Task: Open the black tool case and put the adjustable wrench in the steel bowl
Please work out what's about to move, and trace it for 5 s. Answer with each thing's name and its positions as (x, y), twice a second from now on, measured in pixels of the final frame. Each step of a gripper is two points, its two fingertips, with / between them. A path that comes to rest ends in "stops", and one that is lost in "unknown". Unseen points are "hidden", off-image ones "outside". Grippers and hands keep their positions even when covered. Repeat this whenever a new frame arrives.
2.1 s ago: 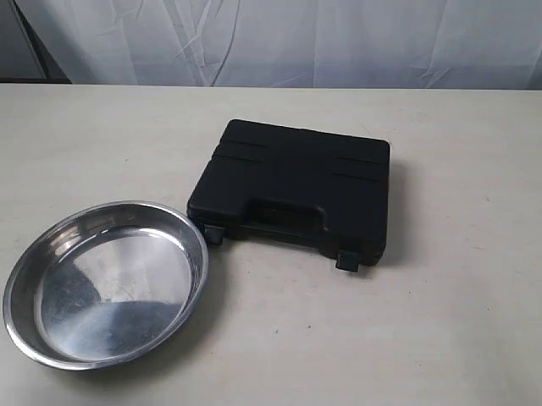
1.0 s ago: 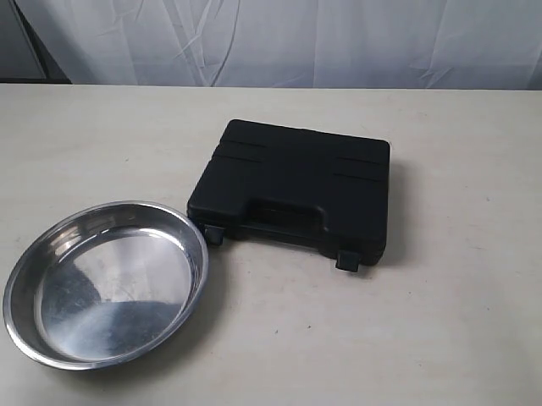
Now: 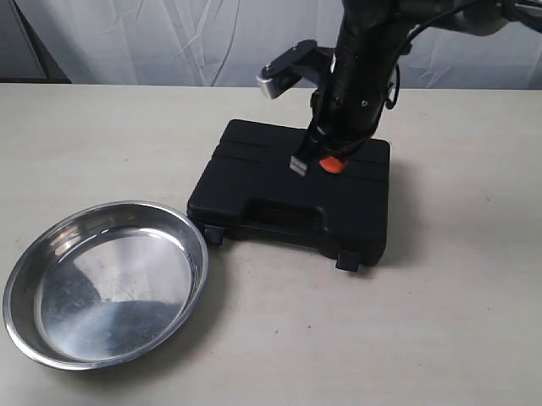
black tool case: (291, 192) (291, 192) (291, 192) (291, 192) (292, 193) (296, 199) (311, 205) (351, 186) (378, 167) (387, 161) (394, 164)
adjustable wrench with black handle: hidden hidden hidden hidden hidden hidden (317, 223) (332, 215) (346, 206) (349, 203) (349, 203)
robot's right gripper: (309, 165)/(309, 165) (248, 210)/(260, 198) (250, 232)/(266, 210) (257, 245)/(267, 230) (257, 238)/(267, 224) (257, 228)/(267, 214) (262, 162)/(272, 152) (342, 73)/(351, 64) (382, 59)/(392, 51) (380, 68)/(417, 35) (405, 52)/(449, 16)

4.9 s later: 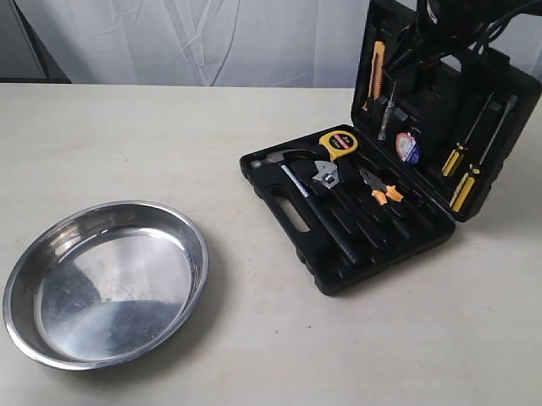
black tool case: (395, 158) (391, 189) stops
robot's right gripper: (398, 54)/(441, 17) (350, 78)/(352, 78) (316, 204)/(316, 204) (343, 95)/(344, 95) (314, 151)/(314, 151) (295, 194)/(330, 183) (295, 194)/(329, 183) (297, 185)/(331, 173) (301, 188)/(327, 178) (303, 191)/(330, 183) (315, 200)/(336, 193)

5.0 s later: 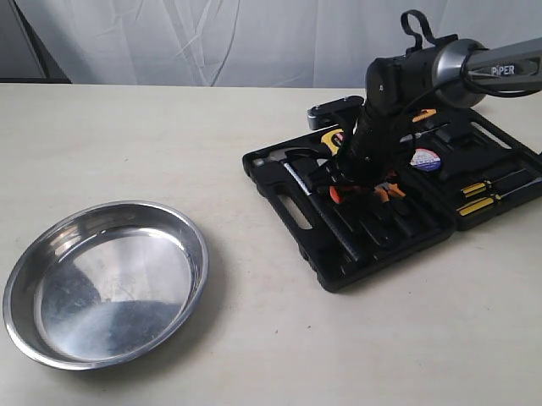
adjustable wrench with black handle: (351, 201) (351, 201) (351, 197) (307, 171) (190, 211) (108, 272) (114, 281) (115, 290) stops
robot's right gripper: (315, 200)/(336, 193) (316, 198)/(330, 193) (315, 190)/(330, 185) (307, 158)/(322, 154) (116, 199)/(134, 190) (61, 285)/(80, 273) (69, 264)/(93, 250) (73, 190)/(74, 189) (215, 126)/(215, 126) (356, 82)/(357, 82) outside

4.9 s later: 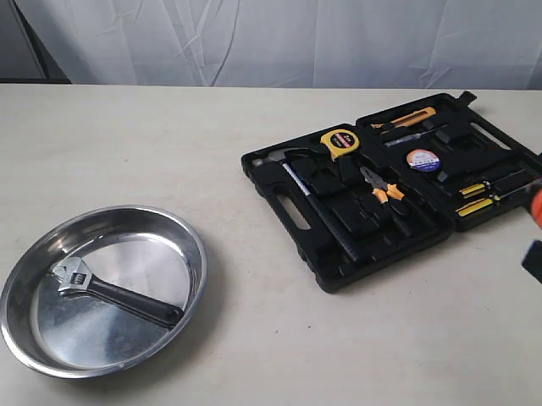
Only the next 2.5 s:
robot's right gripper: (507, 180)/(507, 180) outside stops

